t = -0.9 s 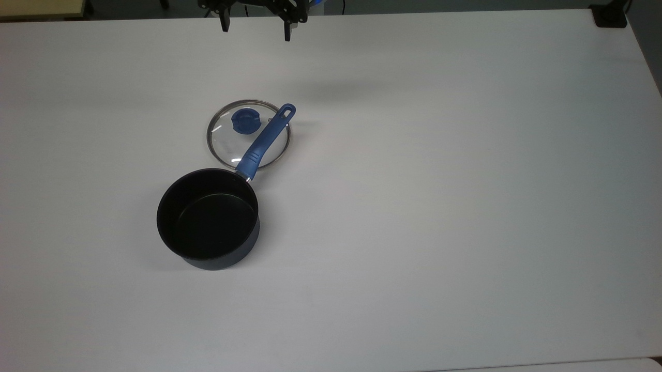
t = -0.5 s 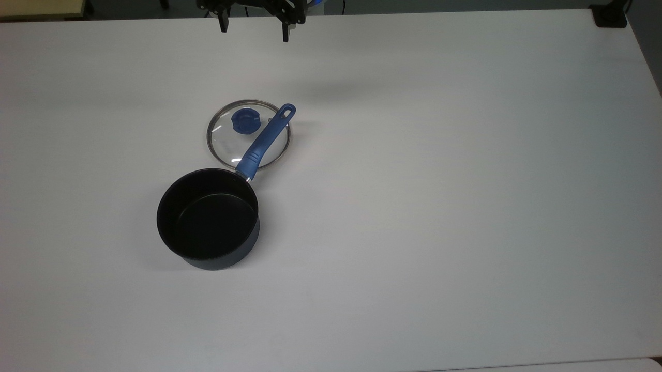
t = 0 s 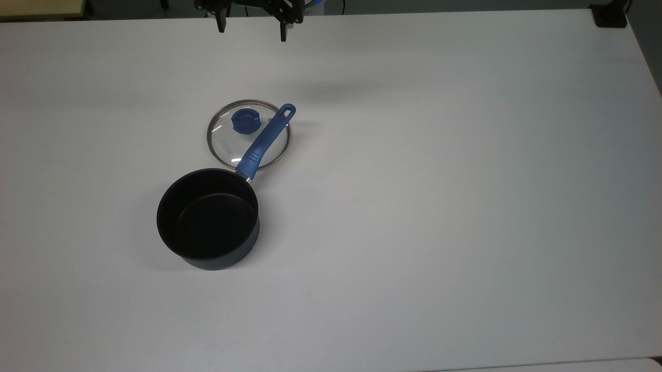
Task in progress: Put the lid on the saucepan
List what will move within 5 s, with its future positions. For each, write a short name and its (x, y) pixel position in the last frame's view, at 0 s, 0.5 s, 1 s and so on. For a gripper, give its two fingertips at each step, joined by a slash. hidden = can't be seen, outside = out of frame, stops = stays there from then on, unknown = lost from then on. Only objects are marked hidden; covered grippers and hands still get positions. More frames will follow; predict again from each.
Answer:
glass lid with blue knob: (248, 133) (248, 133) (248, 133) (248, 133) (248, 134) (247, 134) (244, 134) (218, 127) (180, 128) (187, 170) (200, 200)
gripper: (224, 29)/(280, 37) (182, 41)/(236, 35) (208, 91)/(251, 81) (213, 108)/(255, 98) (221, 126)/(261, 121) (226, 129)/(261, 125) (232, 132)/(259, 128) (202, 120)/(230, 118) (154, 109)/(187, 111) (165, 150)/(197, 157) (187, 196)/(217, 206)

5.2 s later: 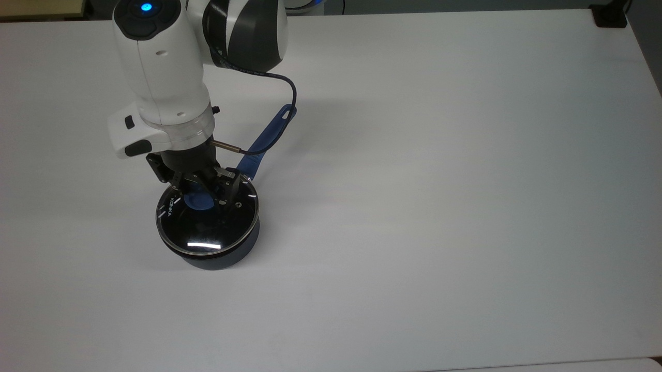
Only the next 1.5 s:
gripper: (189, 197)/(219, 207) (190, 198)/(227, 210) (186, 179)/(234, 193) (231, 92)/(286, 102)

